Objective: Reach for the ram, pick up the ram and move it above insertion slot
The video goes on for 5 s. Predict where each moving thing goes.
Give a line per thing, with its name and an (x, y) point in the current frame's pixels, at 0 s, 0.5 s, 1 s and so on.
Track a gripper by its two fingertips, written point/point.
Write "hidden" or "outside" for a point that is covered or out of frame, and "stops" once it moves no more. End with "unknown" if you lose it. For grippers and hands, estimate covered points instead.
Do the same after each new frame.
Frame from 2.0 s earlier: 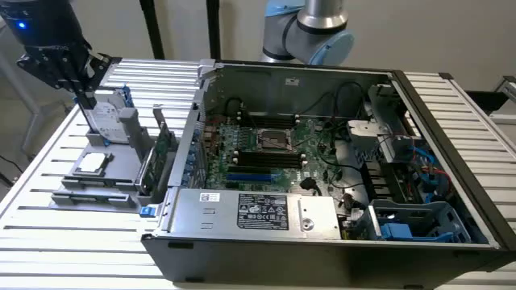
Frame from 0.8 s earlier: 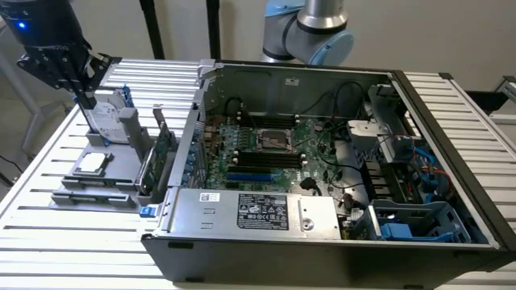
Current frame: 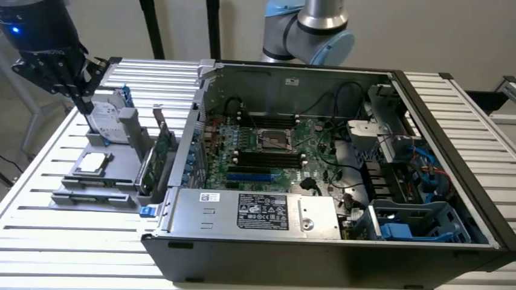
robot gripper: (85, 114)/(89, 112) (81, 123)/(85, 121) (76, 132)/(81, 130) (73, 136)/(77, 135) (70, 140)/(74, 138) (67, 142)/(72, 140) stops

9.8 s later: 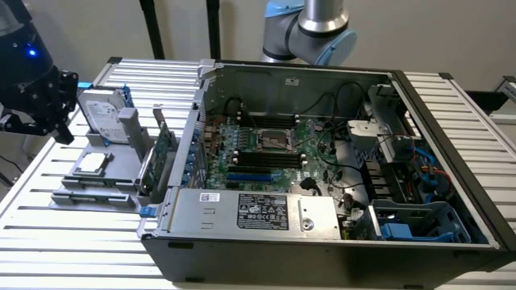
robot gripper: (66, 143)/(69, 140) (66, 144)/(69, 140) (66, 144)/(69, 140) (64, 146)/(70, 139) (62, 149)/(73, 137) (63, 152)/(74, 139) (66, 156)/(76, 143) (68, 160)/(78, 147) (71, 164)/(81, 151) (73, 168)/(82, 154) (75, 172)/(84, 158)

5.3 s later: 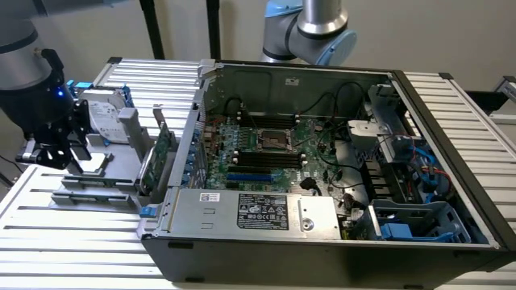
robot gripper: (77, 174)/(86, 160) (79, 178)/(88, 164) (81, 182)/(90, 168) (83, 186)/(92, 172) (85, 190)/(94, 176) (87, 193)/(95, 179) (89, 197)/(97, 183) (91, 200)/(99, 186) (93, 202)/(100, 189) stops

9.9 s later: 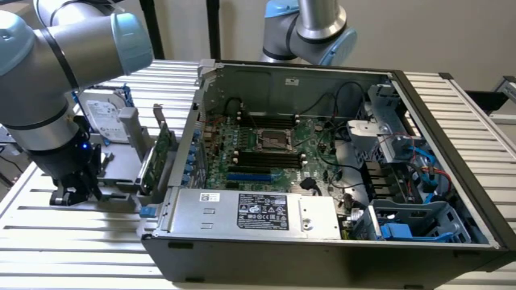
green RAM stick: (90, 199) (89, 196) (87, 193) (85, 191) (84, 188) (84, 182) (85, 173) (87, 165) (90, 156) (93, 146) (97, 137)
robot gripper: (97, 200)/(98, 197) (95, 197)/(97, 195) (93, 194)/(95, 192) (91, 192)/(93, 189) (89, 189)/(91, 186) (89, 183)/(91, 181) (90, 175)/(92, 173) (92, 167)/(94, 165) (96, 158)/(98, 156) (100, 149)/(102, 146) (104, 139)/(106, 137)

